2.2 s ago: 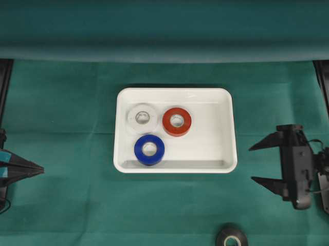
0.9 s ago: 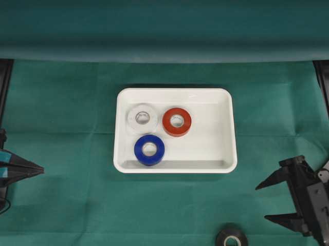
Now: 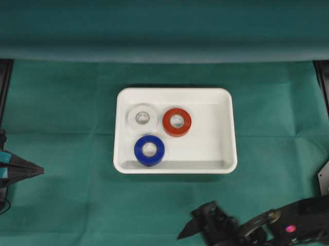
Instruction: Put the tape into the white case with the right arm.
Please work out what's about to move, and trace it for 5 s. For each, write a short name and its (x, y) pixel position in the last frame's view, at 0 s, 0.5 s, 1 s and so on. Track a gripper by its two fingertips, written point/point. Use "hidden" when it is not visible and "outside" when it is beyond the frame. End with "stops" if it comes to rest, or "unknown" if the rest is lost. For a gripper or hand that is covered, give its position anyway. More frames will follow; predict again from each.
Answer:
yellow tape roll: hidden hidden hidden hidden hidden hidden hidden (112, 245) (112, 235) (108, 187) (117, 139)
right gripper: (177, 238)/(189, 245) (138, 245)/(151, 245) (119, 245)/(131, 245) outside outside outside outside (112, 245)/(114, 245) (112, 236)/(114, 237) (108, 190)/(110, 196) (117, 143)/(118, 148)

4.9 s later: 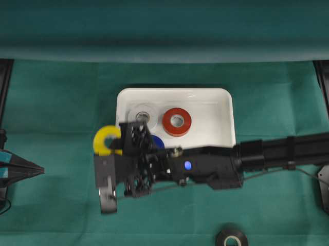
yellow tape roll: (110, 142) (140, 131) (170, 119) (188, 115) (198, 116) (205, 120) (207, 129) stops
right gripper: (109, 146)/(110, 151) (140, 134)/(141, 140) (171, 123)/(172, 129) (190, 118)/(191, 124) (200, 119)/(200, 125) (211, 118)/(210, 129) (223, 114)/(221, 137) (248, 119)/(243, 144) (251, 143)/(250, 170) (254, 174)/(260, 202) (255, 196)/(266, 223)

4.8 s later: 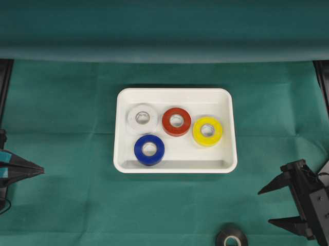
black tape roll: (232, 241) (232, 241) (232, 241) (232, 241) (232, 241) (231, 241) (227, 238) (223, 238) (220, 238) (200, 243) (188, 210)
right gripper: (258, 194)/(268, 221) (252, 199)/(263, 226) (239, 206)/(251, 233) (216, 217)/(229, 244) (215, 222)/(227, 245) (211, 223)/(223, 244) (215, 229)/(220, 238) (213, 228)/(218, 238) (210, 227)/(215, 237) (190, 232)/(196, 242) (180, 200)/(184, 209)

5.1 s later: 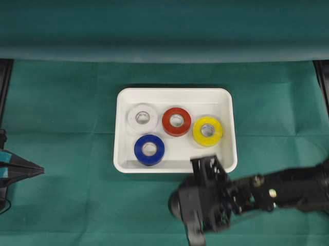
black tape roll: (187, 203) (180, 155) (179, 150) stops
right gripper: (179, 193)/(182, 202) (175, 144)/(177, 154) (176, 138)/(177, 148) (202, 134)/(202, 152) (228, 130)/(227, 157) (249, 139)/(249, 167) (262, 180)/(269, 208) (265, 203)/(276, 229) (248, 228)/(262, 241) (212, 245)/(227, 245) outside

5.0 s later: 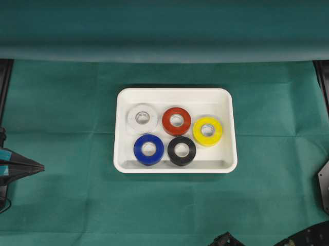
yellow tape roll: (208, 131) (208, 131) (208, 131) (208, 131) (208, 131) (208, 131) (208, 131) (208, 131) (207, 127) (206, 122) (206, 122)
teal tape roll: hidden hidden hidden hidden hidden (211, 192) (215, 158) (214, 157) (212, 154) (209, 151) (209, 151)
right gripper: outside outside outside outside (205, 245)/(210, 245) (208, 190)/(210, 199) (214, 143)/(215, 155) (214, 140)/(214, 154) (223, 137)/(221, 157) (232, 134)/(229, 160) (265, 135)/(261, 161)

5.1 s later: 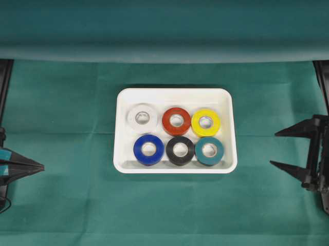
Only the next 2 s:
right gripper: (275, 135)/(270, 161) (270, 157)/(272, 186) (268, 172)/(274, 204) (270, 174)/(277, 205) (274, 174)/(280, 205)

